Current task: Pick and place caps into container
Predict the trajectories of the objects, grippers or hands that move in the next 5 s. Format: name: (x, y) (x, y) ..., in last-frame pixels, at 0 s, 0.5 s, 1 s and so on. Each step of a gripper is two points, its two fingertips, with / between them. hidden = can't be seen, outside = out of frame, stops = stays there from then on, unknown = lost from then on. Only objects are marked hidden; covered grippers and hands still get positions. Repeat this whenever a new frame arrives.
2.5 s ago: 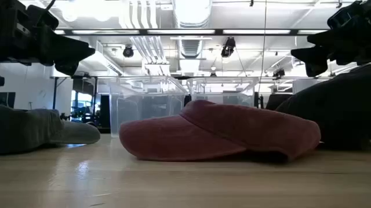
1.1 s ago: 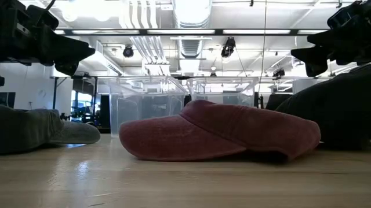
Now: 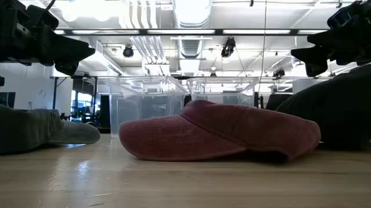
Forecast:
black cap: (339, 110) (339, 110) (339, 110) (339, 110) (339, 110) (339, 110) (334, 106) (309, 87) (283, 74) (258, 80) (232, 87)
red cap: (220, 132) (220, 132) (220, 132) (220, 132) (220, 132) (220, 132) (219, 132) (215, 132) (212, 132) stops
robot's right gripper: (308, 39)/(292, 52) (308, 39)/(292, 52) (308, 39)/(292, 52) (305, 30)/(295, 54) (295, 44)/(296, 68) (301, 95)/(315, 112) (279, 97)/(290, 111) (270, 104)/(271, 105) outside outside (200, 17)/(200, 17)

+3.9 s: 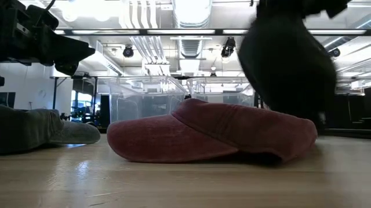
black cap: (288, 72) (263, 79) (237, 85) (212, 92) (213, 98) (216, 104) stops
gray cap: (38, 129) (38, 129) (38, 129) (38, 129) (38, 129) (38, 129) (38, 129) (38, 129) (39, 130) (41, 131) (45, 131)
robot's left gripper: (91, 52)/(86, 48) (91, 52)/(86, 48) (91, 52)/(86, 48) (91, 52)/(86, 48) (91, 52)/(86, 48) (91, 52)/(86, 48) (91, 34)/(87, 24) (92, 58)/(91, 48) (76, 70)/(77, 58) (89, 100)/(96, 82) (120, 83)/(129, 64)
robot's right gripper: (250, 19)/(250, 19) outside (199, 5)/(199, 5) (204, 60)/(204, 60) (211, 70)/(213, 74) (219, 29)/(222, 41) (246, 54)/(254, 68) (242, 83)/(255, 99) (223, 102)/(237, 120) (214, 124)/(229, 141) (218, 130)/(234, 148)

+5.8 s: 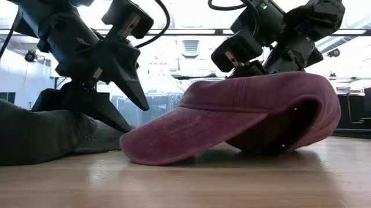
red cap: (238, 118) (215, 117) (193, 116) (171, 116) (158, 100) (144, 85) (135, 75) (141, 91) (148, 106) stops
gray cap: (50, 133) (54, 132) (57, 130) (61, 129) (63, 128) (65, 128) (67, 127) (67, 127) (67, 127) (80, 129) (93, 131)
robot's left gripper: (129, 123)/(145, 105) (123, 130)/(139, 112) (179, 88)/(189, 65) (158, 69)/(159, 68) (143, 2)/(143, 2) outside (136, 49)/(136, 49) (145, 69)/(148, 66) (131, 29)/(133, 21) (113, 94)/(118, 89) (147, 125)/(152, 121)
robot's right gripper: (235, 141)/(253, 158) (235, 140)/(253, 158) (220, 138)/(238, 157) (209, 115)/(223, 133) (211, 20)/(214, 46) (236, 25)/(242, 40) (238, 46)/(245, 57) (238, 54)/(246, 66) (226, 64)/(234, 78) (198, 95)/(209, 109) (195, 91)/(205, 105)

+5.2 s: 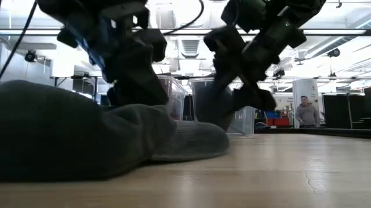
black cap: (216, 105) (216, 105) (216, 105) (216, 105) (216, 105) (216, 105) (216, 108) (219, 110) (221, 111) (219, 115) (218, 115)
gray cap: (99, 132) (99, 133) (103, 132) (134, 102) (191, 37) (237, 30) (232, 72) (228, 69) (231, 76) (228, 96) (228, 98)
robot's left gripper: (165, 104)/(167, 96) (110, 77)/(110, 65) (125, 142)/(126, 133) (163, 82)/(165, 73) outside outside outside (127, 1)/outside (128, 3)/outside (129, 7)/outside (130, 9)/(132, 1)
robot's right gripper: (207, 102)/(218, 115) (213, 111)/(224, 127) (188, 112)/(198, 135) (189, 66)/(189, 70) outside (244, 18)/(244, 18) (227, 73)/(227, 73) (225, 59)/(226, 60) (238, 53)/(239, 54) (230, 96)/(231, 97) (225, 83)/(227, 84)

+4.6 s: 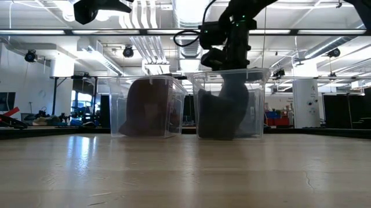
robot's left gripper: (129, 7)/outside (130, 9)/(132, 2) (131, 10)/(134, 3) (134, 7)/outside (133, 14)/(134, 7) (107, 4)/outside (97, 28)/(97, 21) (94, 51)/(94, 44) (85, 82)/(85, 77) (79, 81)/(80, 76) (81, 78)/(81, 72)
robot's right gripper: (230, 100)/(232, 100) (226, 85)/(230, 86) (222, 60)/(230, 66) (217, 17)/(221, 26) outside/(235, 7) outside/(261, 6) outside/(277, 18) (295, 20)/(282, 41) (289, 48)/(280, 65) (290, 47)/(280, 64) (308, 12)/(292, 32)

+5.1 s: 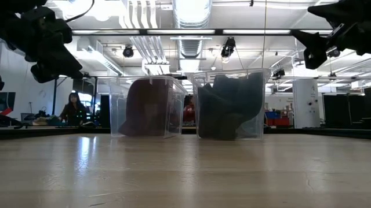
robot's left gripper: (81, 78)/(81, 73) (81, 76)/(81, 71) (81, 76)/(82, 70) (95, 61)/(94, 57) (96, 53)/(95, 50) stops
robot's right gripper: (308, 10)/(292, 31) (305, 17)/(290, 37) (305, 18)/(290, 38) (305, 18)/(290, 38) (305, 18)/(290, 38) (305, 18)/(290, 38) (305, 18)/(290, 38) (305, 20)/(290, 39) (314, 23)/(295, 36) (312, 40)/(294, 51) (312, 40)/(294, 52)

